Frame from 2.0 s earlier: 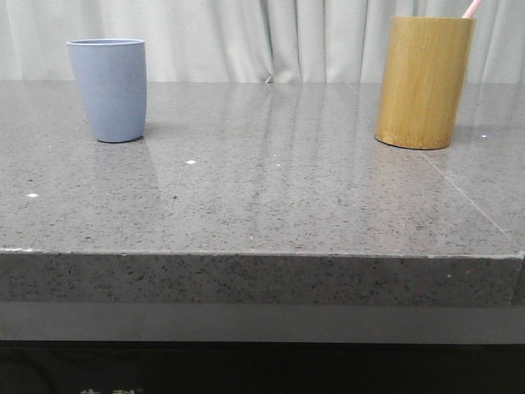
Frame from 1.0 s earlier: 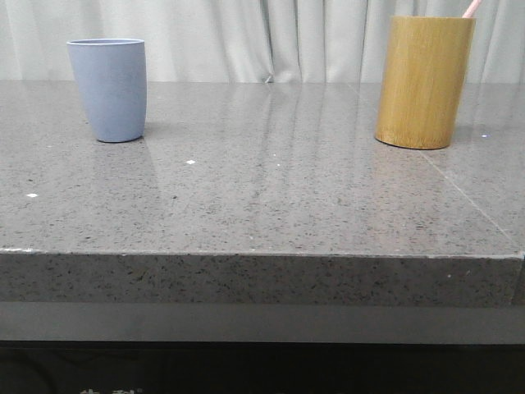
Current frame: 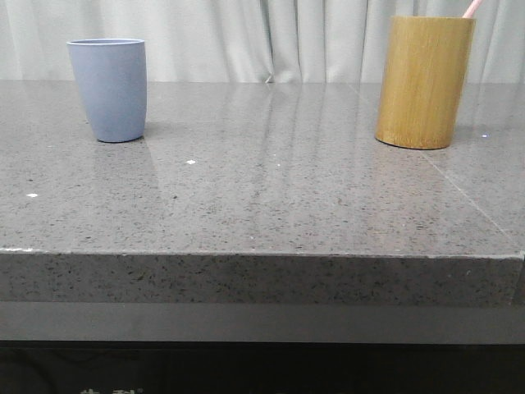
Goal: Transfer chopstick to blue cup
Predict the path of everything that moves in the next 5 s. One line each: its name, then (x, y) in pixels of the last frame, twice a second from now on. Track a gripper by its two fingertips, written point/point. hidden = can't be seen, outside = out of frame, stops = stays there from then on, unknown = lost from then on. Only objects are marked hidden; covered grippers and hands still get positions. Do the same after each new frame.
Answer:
blue cup: (110, 89) (110, 89) (110, 89) (110, 89) (110, 89) (110, 88) (110, 88) (123, 80) (243, 38) (277, 81) (275, 85)
black gripper: outside outside outside outside (24, 21)/(88, 23) (53, 55)/(103, 56) (63, 57)/(93, 58) (80, 51)/(96, 53) outside (241, 51)/(257, 53) (237, 55)/(255, 56)

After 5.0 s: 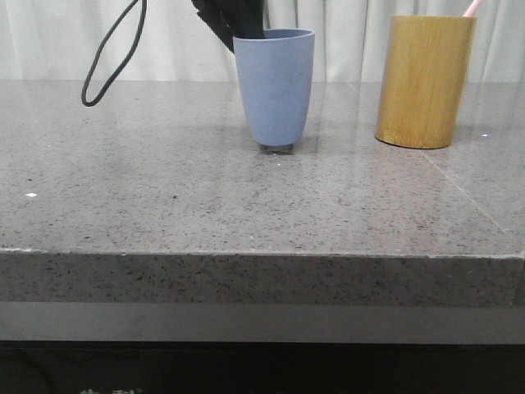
blue cup: (275, 85) (277, 92) stops
pink chopstick: (449, 49) (449, 49) (449, 49) (449, 49) (449, 49) (449, 49) (450, 40) (455, 14) (404, 5) (355, 14) (307, 24)
black gripper: (237, 55)/(254, 57) (233, 47)/(264, 49) outside outside outside outside outside outside outside outside outside

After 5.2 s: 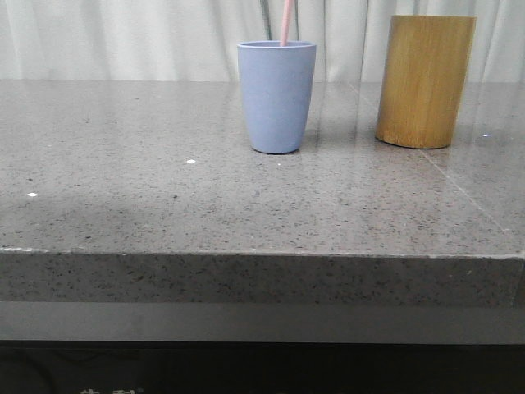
pink chopstick: (285, 28) (300, 47) (304, 51) stops

